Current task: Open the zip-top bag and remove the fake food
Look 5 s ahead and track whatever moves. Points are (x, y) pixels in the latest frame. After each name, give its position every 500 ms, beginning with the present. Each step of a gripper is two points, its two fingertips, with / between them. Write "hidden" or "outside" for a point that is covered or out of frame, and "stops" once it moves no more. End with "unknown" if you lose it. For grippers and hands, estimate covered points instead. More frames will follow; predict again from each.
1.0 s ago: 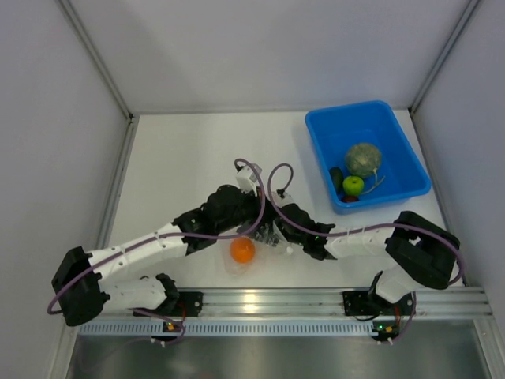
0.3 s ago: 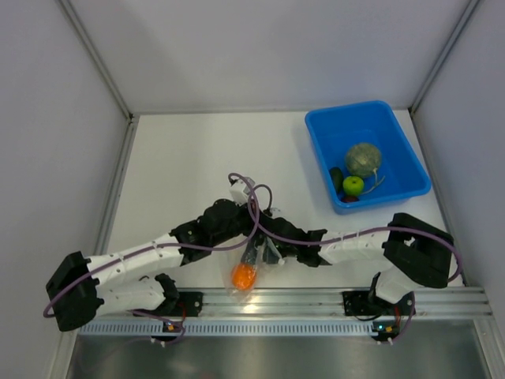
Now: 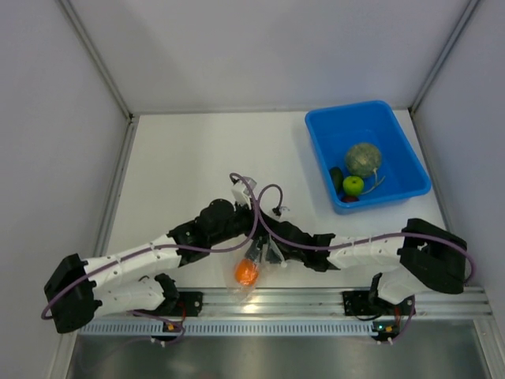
orange fake fruit: (247, 272) (302, 224) (315, 233) (321, 245) (325, 254) (328, 260) (322, 242) (306, 222) (299, 207) (323, 159) (355, 175)
clear zip-top bag: (252, 263) (297, 214) (306, 225) (315, 234) (319, 240) (322, 246) (325, 249) (328, 243) (306, 229) (281, 209) (222, 188)
robot's left gripper: (278, 222)/(278, 222) (279, 194)/(279, 194) (275, 214)/(275, 214) (283, 215)/(283, 215) (286, 215)/(286, 215) (288, 218)/(288, 218) (287, 217)/(287, 217) (287, 216)/(287, 216) (278, 208)/(278, 208) (249, 198)/(249, 198) (207, 173)/(207, 173)
robot's right gripper: (246, 254)/(266, 255) (302, 195)/(325, 198) (302, 219)/(324, 216) (310, 229)/(332, 226) (314, 243)/(338, 239) (316, 253)/(337, 248) (309, 236)/(331, 233) (296, 218)/(318, 215) (286, 202)/(308, 199) (312, 153)/(336, 153) (347, 171)/(369, 176)

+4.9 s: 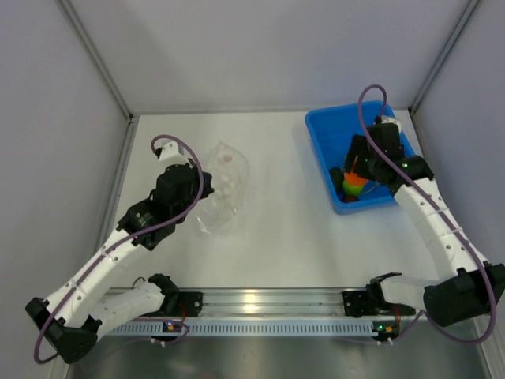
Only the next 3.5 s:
orange fake fruit: (356, 174) (348, 183) (344, 186) stops
clear zip-top bag: (222, 187) (223, 191) (221, 183) (222, 179) (230, 175) (233, 171) stops
robot's left gripper: (209, 176)/(209, 176) (208, 171)/(208, 171) (206, 152)/(206, 152) (221, 146)/(227, 147) (200, 140)/(230, 137) (150, 187)/(182, 181) (138, 212)/(169, 207) (144, 212)/(174, 209)
robot's right gripper: (347, 165)/(370, 171) (339, 179)/(368, 186) (350, 167)/(380, 175) (350, 184)/(380, 188) (357, 190)/(389, 191) (372, 192)/(408, 191) (388, 204)/(426, 204) (387, 207)/(425, 206)

